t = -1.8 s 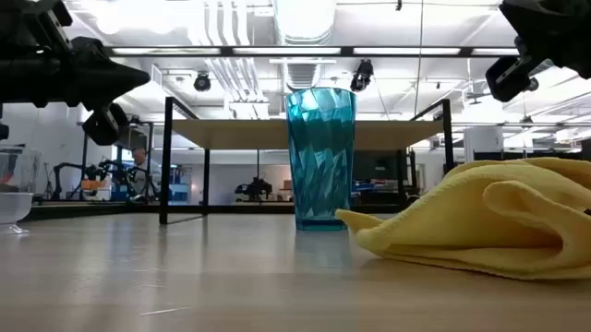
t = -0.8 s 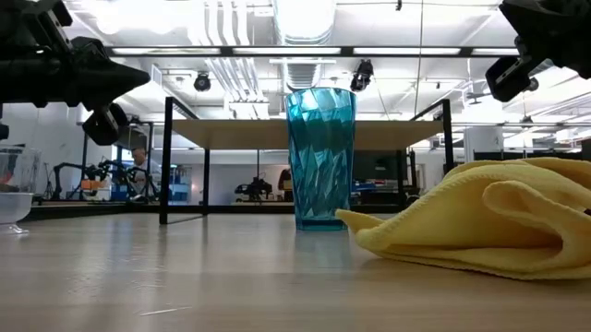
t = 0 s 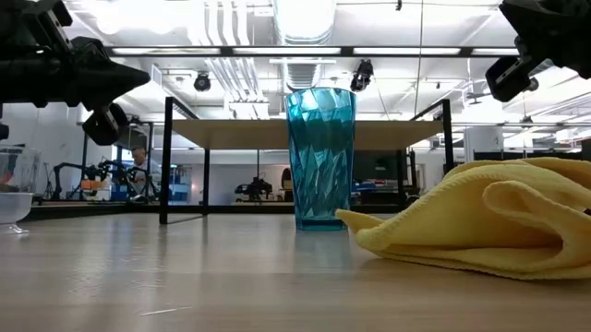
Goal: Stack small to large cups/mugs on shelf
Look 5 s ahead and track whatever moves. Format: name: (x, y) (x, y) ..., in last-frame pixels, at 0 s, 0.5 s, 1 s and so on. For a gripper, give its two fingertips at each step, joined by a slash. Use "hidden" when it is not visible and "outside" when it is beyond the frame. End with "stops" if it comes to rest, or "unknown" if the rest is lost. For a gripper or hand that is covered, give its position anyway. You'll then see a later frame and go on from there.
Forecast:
robot's left gripper: (144, 82)/(144, 82) (144, 82)/(144, 82) (144, 82)/(144, 82) (144, 82)/(144, 82) (149, 59)/(149, 59) outside outside (128, 23)/(128, 23) (63, 64)/(63, 64) (12, 121)/(10, 119) (26, 140)/(21, 132)
robot's right gripper: (505, 5)/(505, 5) (505, 5)/(505, 5) (500, 10)/(500, 10) (495, 13)/(495, 13) outside outside outside outside outside outside outside

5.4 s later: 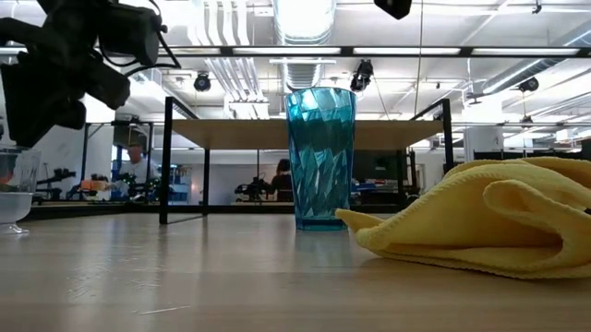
clear glass mug: (9, 189) (19, 166) (29, 144) (124, 78) (209, 58) (225, 75) (223, 84) (221, 93) stops
robot's left gripper: (20, 142)/(14, 134) (21, 156)/(12, 150) (21, 166)/(20, 165) (156, 47)/(156, 47) (215, 50)/(215, 50) (221, 87)/(221, 87) (217, 93)/(217, 93) (221, 94)/(221, 93) (230, 80)/(231, 79) (242, 39)/(243, 36) (230, 13)/(231, 11)
robot's right gripper: outside outside outside outside outside outside outside outside outside (411, 15)/(411, 24) outside

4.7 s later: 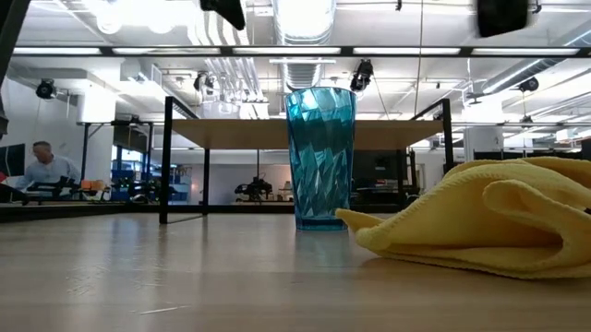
beige mug: hidden hidden hidden hidden hidden hidden (428, 18) (389, 23) (342, 44) (314, 80) (299, 93)
robot's left gripper: (238, 26)/(239, 23) (227, 10)/(228, 7) (225, 7)/(226, 5) (225, 8)/(225, 5) (225, 8)/(225, 5) (225, 8)/(225, 5) (225, 8)/(225, 5) (225, 13)/(226, 10) (226, 25)/(226, 23) stops
robot's right gripper: (513, 3)/(513, 18) outside outside outside outside outside outside outside (348, 14)/(348, 14) (320, 54)/(320, 54) (309, 63)/(309, 65)

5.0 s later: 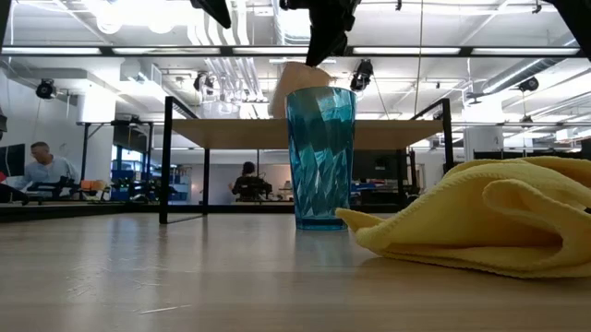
beige mug: (299, 93) (279, 95) (279, 95) (279, 95) (279, 95) (279, 95) (280, 95) (286, 95) (291, 95) (294, 95) (298, 95)
robot's left gripper: (226, 25)/(226, 23) (226, 25)/(226, 23) (234, 27)/(234, 25) (247, 50)/(248, 50) (275, 53)/(275, 53) (286, 65)/(286, 65) (300, 74)/(300, 74) (311, 64)/(312, 64) (310, 58)/(310, 58) (307, 70)/(307, 70) (319, 67)/(319, 67)
robot's right gripper: (309, 63)/(309, 65) (320, 51)/(322, 56) (305, 24)/(305, 28) (325, 0)/(325, 0) outside outside outside outside outside outside outside

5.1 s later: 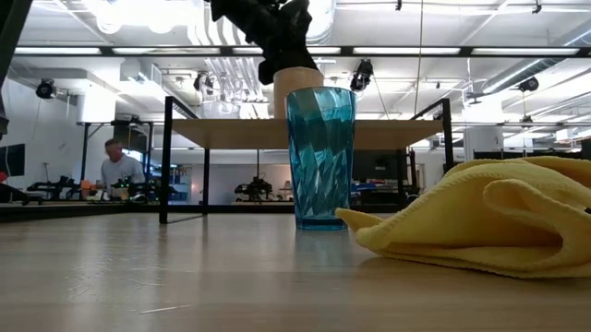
tall blue faceted cup: (320, 158) (320, 158) (320, 158) (320, 158) (351, 136) (372, 35) (376, 23) (388, 43) (398, 66) (399, 73) (394, 74)
robot's left gripper: (319, 67)/(319, 67) (322, 22)/(322, 22) outside outside outside outside outside outside stops
robot's right gripper: outside outside (341, 30)/(341, 40) (333, 90)/(331, 94) (354, 74)/(354, 74) outside outside outside (409, 26)/(409, 26) (409, 34)/(409, 34) (407, 35)/(407, 39)

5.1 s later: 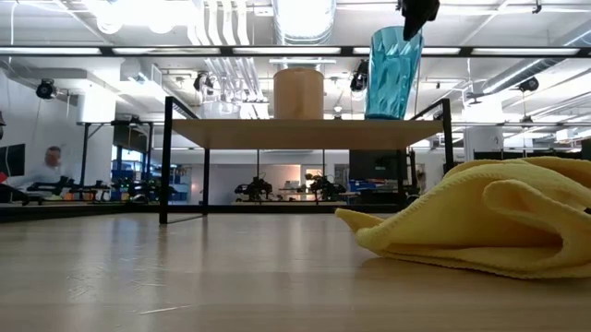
robot's right gripper: (406, 38)/(406, 41) (397, 37)/(397, 40) (387, 42)/(388, 45) (367, 34)/(368, 38) outside outside outside outside outside outside outside

